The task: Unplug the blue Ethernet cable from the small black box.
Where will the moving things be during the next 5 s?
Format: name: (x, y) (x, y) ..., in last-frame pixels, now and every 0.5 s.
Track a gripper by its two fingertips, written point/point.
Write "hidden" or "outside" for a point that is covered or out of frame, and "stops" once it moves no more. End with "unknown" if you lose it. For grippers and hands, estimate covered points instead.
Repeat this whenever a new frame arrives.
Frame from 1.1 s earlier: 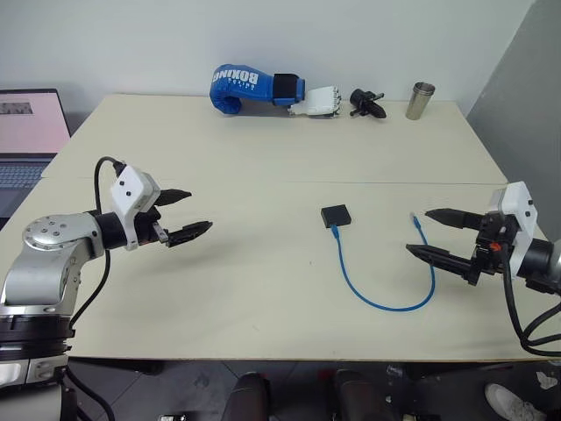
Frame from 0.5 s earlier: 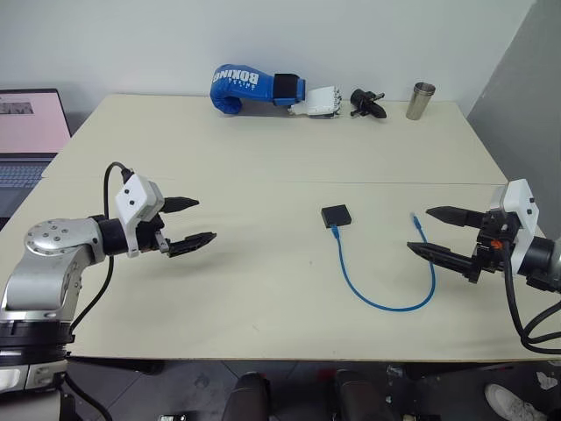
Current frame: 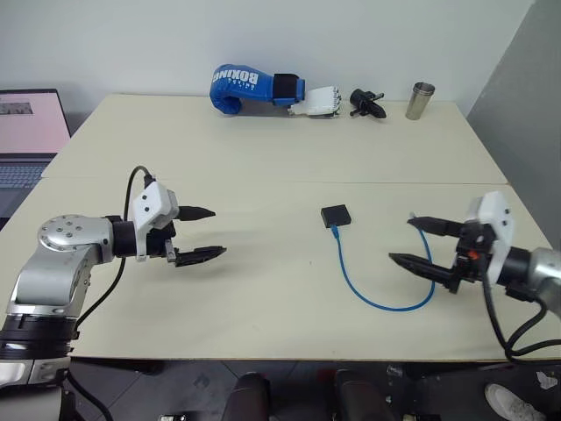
small black box: (336, 216) (336, 216) (336, 216) (322, 217) (300, 218) (280, 218) (284, 219) (285, 221) (281, 223) stops
blue Ethernet cable: (387, 272) (387, 272) (387, 272) (387, 264) (387, 251) (387, 239) (389, 243) (389, 245) (384, 246) stops
left gripper: (216, 214)/(227, 248) (237, 216)/(244, 254) (245, 217)/(251, 255) (256, 217)/(262, 250) (273, 218)/(277, 242) (286, 221)/(289, 237) (290, 223)/(293, 235) (290, 226)/(292, 234) (284, 229)/(284, 238) stops
right gripper: (407, 221)/(388, 254) (359, 229)/(338, 244) (341, 228)/(329, 233) (330, 226)/(325, 230) (315, 222)/(314, 229) (302, 218)/(303, 226) (307, 221)/(308, 238) (315, 221)/(315, 249) (317, 221)/(310, 251) (306, 223)/(298, 246) (302, 223)/(294, 245)

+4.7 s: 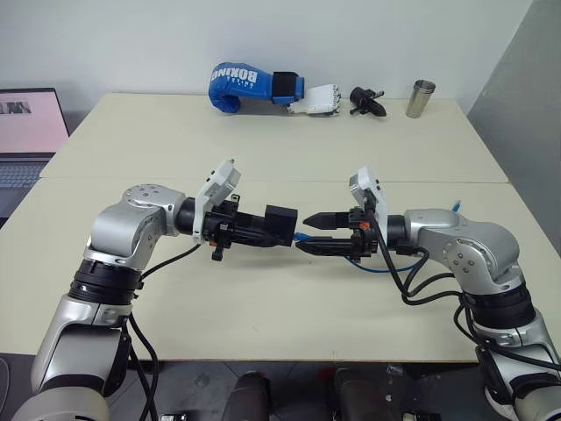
small black box: (280, 225) (280, 225) (280, 225) (280, 228) (270, 226) (257, 217) (260, 208) (245, 193) (225, 189) (217, 204) (216, 204)
blue Ethernet cable: (383, 247) (383, 248) (382, 250) (381, 252) (385, 254) (394, 251) (412, 241) (420, 236) stops
left gripper: (284, 232)/(283, 241) (284, 232)/(283, 241) (284, 232)/(283, 241) (283, 234)/(282, 244) (273, 233)/(272, 243) (263, 223)/(263, 233) (265, 213)/(266, 223) (248, 195)/(254, 203) (225, 188)/(236, 194) (212, 198)/(232, 207) (192, 190)/(221, 205)
right gripper: (302, 222)/(295, 244) (301, 224)/(294, 245) (300, 229)/(294, 243) (298, 236)/(294, 244) (309, 242)/(305, 250) (329, 238)/(325, 245) (357, 210)/(352, 216) (344, 193)/(333, 209) (314, 192)/(298, 219) (306, 197)/(291, 225) (312, 191)/(296, 220)

